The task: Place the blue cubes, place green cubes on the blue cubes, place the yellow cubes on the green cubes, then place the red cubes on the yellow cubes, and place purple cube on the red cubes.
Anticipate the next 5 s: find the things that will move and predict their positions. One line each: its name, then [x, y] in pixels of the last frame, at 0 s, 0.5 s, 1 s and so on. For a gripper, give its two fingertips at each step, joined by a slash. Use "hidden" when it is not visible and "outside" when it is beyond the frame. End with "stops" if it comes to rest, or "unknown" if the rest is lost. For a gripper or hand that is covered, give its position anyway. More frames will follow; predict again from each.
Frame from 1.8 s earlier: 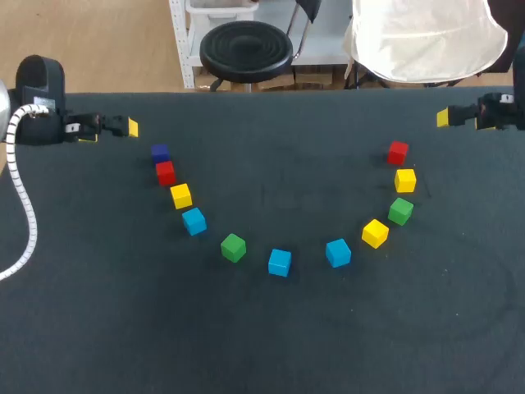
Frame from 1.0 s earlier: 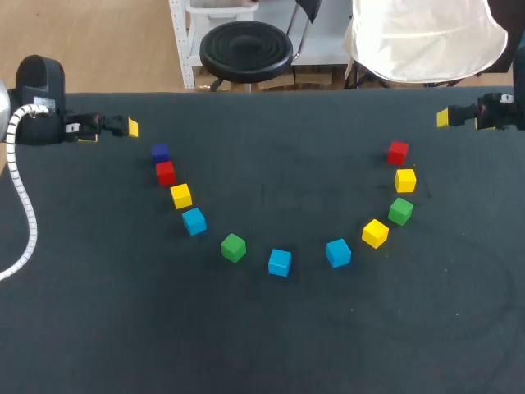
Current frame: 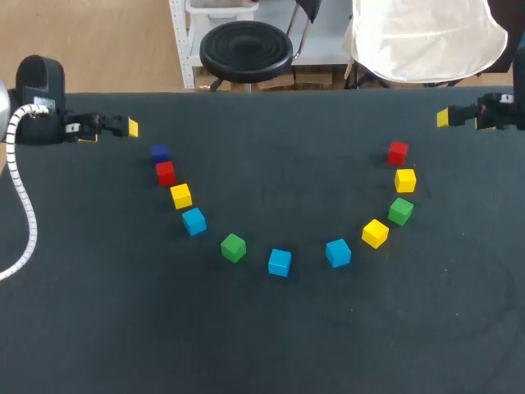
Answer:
robot's left gripper: [96, 136]/[133, 131] [96, 136]/[133, 131] [98, 137]/[136, 133] [115, 137]/[144, 143] [116, 136]/[145, 142] [163, 125]/[184, 146] [178, 133]/[184, 161] [180, 131]/[184, 158] [183, 129]/[186, 158] [200, 111]/[195, 149] [192, 119]/[192, 153]

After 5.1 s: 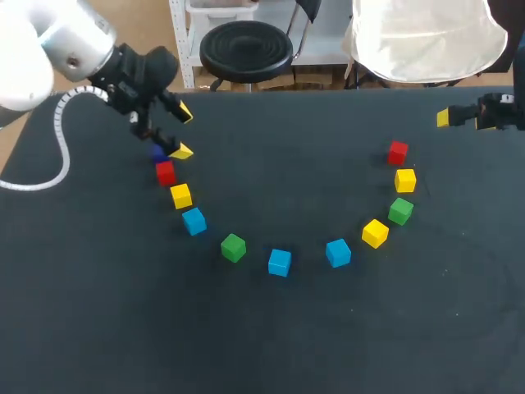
robot's right gripper: [441, 123]/[477, 125] [441, 123]/[477, 126] [436, 125]/[472, 125] [372, 153]/[401, 132] [358, 164]/[373, 135] [331, 176]/[335, 144] [307, 246]/[310, 204] [298, 253]/[298, 207] [291, 267]/[292, 221] [309, 304]/[312, 253] [294, 302]/[299, 251]

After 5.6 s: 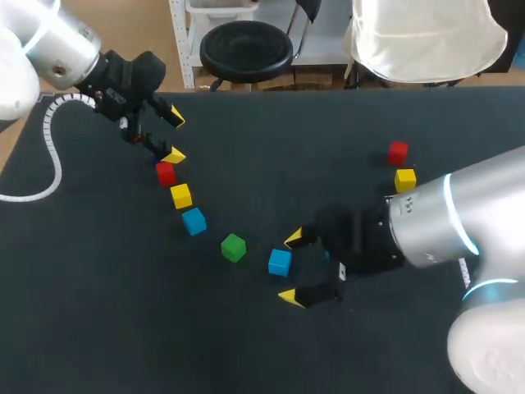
blue cube: [280, 263] [280, 263] [279, 263] [279, 263] [279, 263] [279, 263] [278, 264] [284, 258] [294, 244] [298, 239] [298, 239]
robot's right gripper: [284, 295]/[290, 247] [282, 292]/[286, 247] [287, 292]/[288, 250] [288, 289]/[288, 247] [285, 285]/[285, 244] [282, 285]/[282, 246] [282, 272]/[282, 257] [287, 263]/[287, 248] [302, 248]/[300, 232] stops

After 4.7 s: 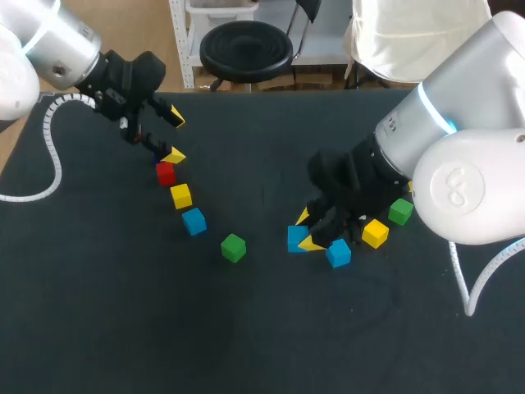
blue cube: [298, 239] [298, 239] [299, 232] [299, 223] [299, 218] [298, 208] [296, 203] [293, 204] stops
robot's right gripper: [303, 245]/[301, 230] [303, 245]/[301, 230] [304, 242]/[302, 228] [304, 224]/[302, 211] [304, 225]/[302, 212] [302, 208]/[300, 194] [302, 209]/[301, 197] [296, 210]/[295, 199] [297, 205]/[295, 194] [296, 205]/[295, 194] [293, 208]/[291, 198]

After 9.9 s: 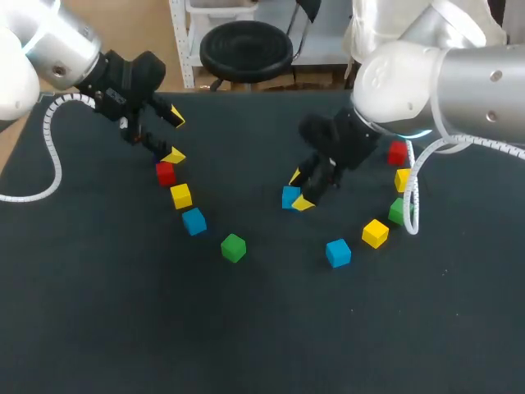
robot's right gripper: [297, 207]/[294, 188] [298, 207]/[295, 177] [317, 200]/[315, 167] [306, 206]/[305, 173] [296, 205]/[296, 175] [297, 209]/[295, 179] [295, 203]/[294, 183] [296, 199]/[295, 189] [295, 206]/[296, 196] [296, 205]/[298, 195] [301, 204]/[303, 193]

